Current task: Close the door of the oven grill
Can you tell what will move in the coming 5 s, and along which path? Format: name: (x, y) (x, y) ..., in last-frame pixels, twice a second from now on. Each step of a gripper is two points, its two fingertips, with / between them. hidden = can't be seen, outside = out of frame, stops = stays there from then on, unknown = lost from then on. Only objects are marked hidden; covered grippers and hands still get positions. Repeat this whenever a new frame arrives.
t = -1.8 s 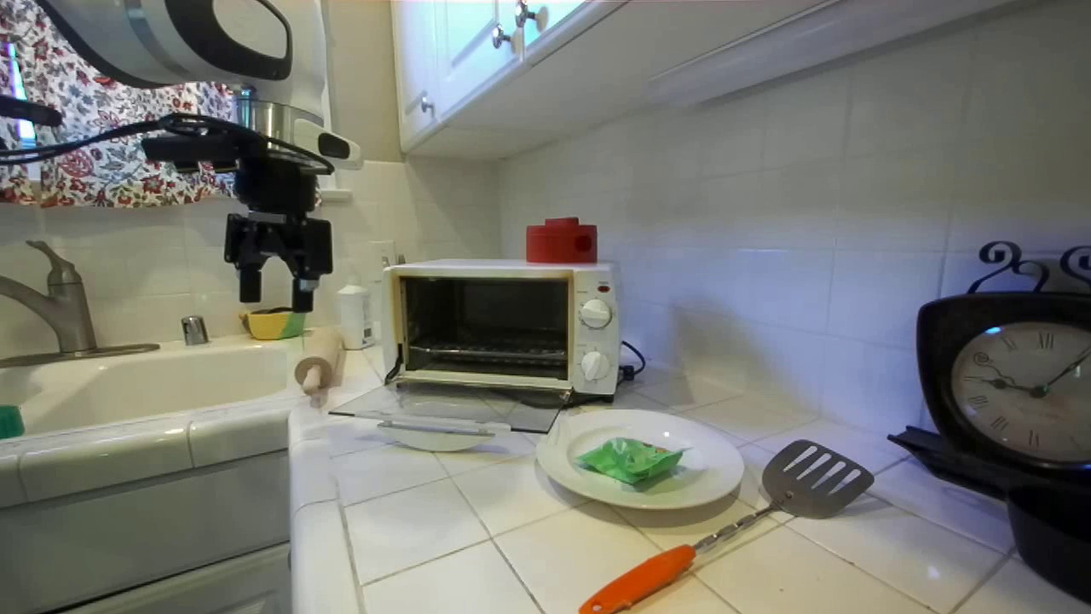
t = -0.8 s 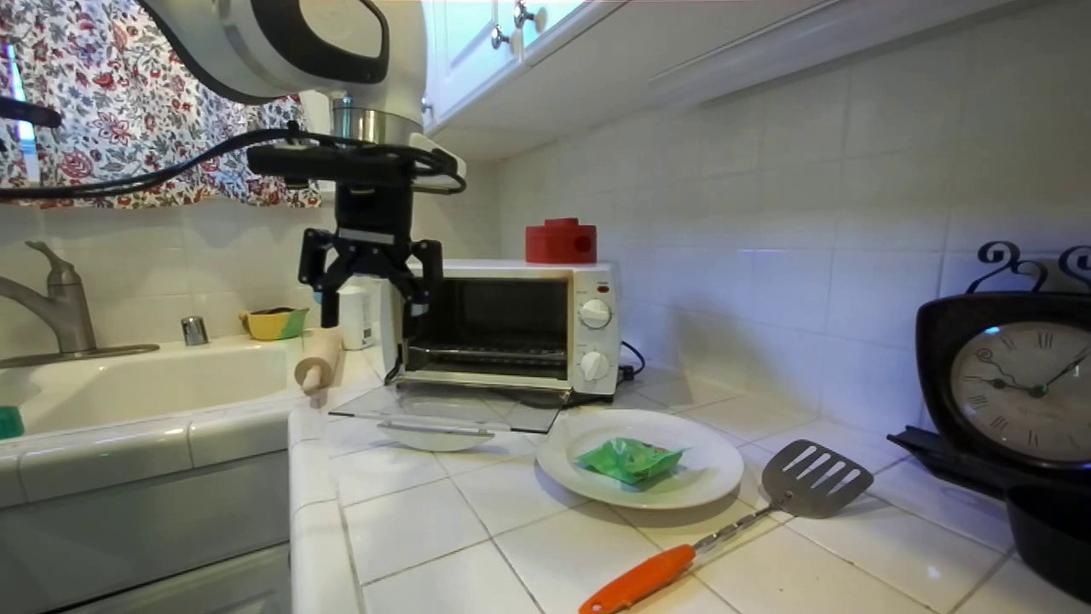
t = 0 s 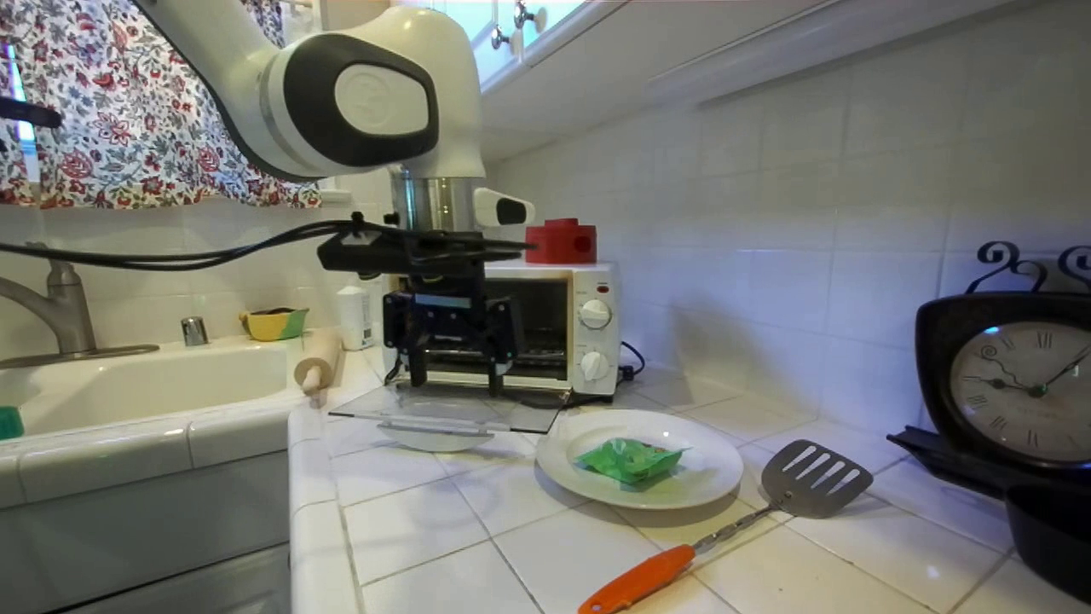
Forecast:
glass oven door: (455, 408) (455, 408) (455, 408) (455, 408) (455, 408) (455, 408) (455, 407) (455, 406) (457, 399) (461, 382) (466, 364)
gripper: (493, 394)/(422, 386) (508, 403)/(437, 393) (511, 409)/(441, 403) (507, 434)/(475, 431) (497, 441)/(496, 441) (502, 454)/(501, 454) (504, 448)/(503, 448) (509, 447)/(509, 447) (513, 441)/(512, 441) (516, 409)/(515, 409) (506, 371)/(506, 371)

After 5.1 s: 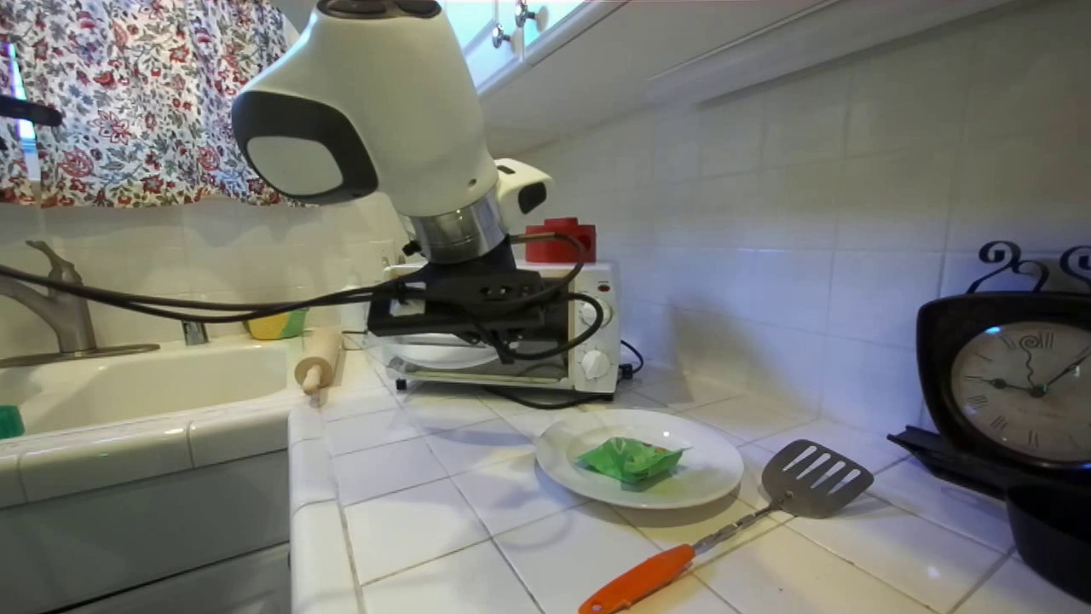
glass oven door: (467, 360) (473, 345) (478, 332) (482, 327) stops
gripper: (507, 361)/(507, 361) (512, 332)/(511, 332) (516, 304)/(515, 304) (519, 292)/(518, 292) (525, 290)/(524, 290) (520, 305)/(520, 305) (509, 333)/(508, 333) (456, 445)/(449, 444) (475, 458)/(432, 452) (483, 460)/(416, 448) (479, 451)/(412, 436)

